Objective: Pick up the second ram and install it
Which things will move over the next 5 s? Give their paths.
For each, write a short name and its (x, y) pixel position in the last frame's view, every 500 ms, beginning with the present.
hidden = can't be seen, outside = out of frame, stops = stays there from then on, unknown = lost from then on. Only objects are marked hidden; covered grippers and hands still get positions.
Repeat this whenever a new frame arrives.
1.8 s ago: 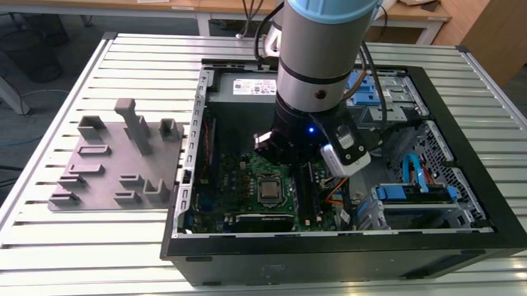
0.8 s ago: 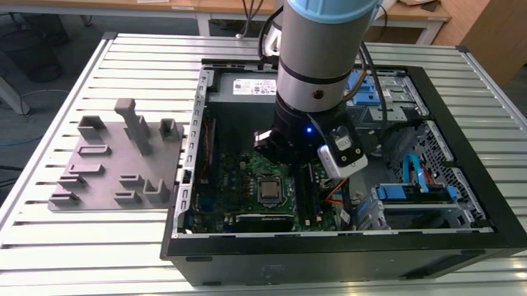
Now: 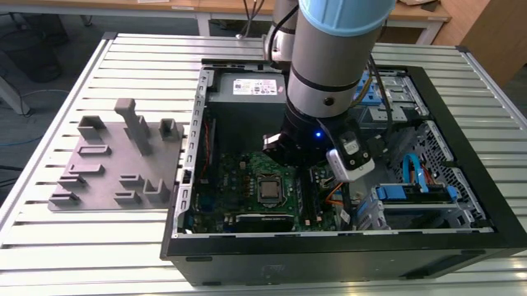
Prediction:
RAM stick: (300, 180) (301, 182) (302, 185) (303, 187) (304, 188) (306, 189) stops

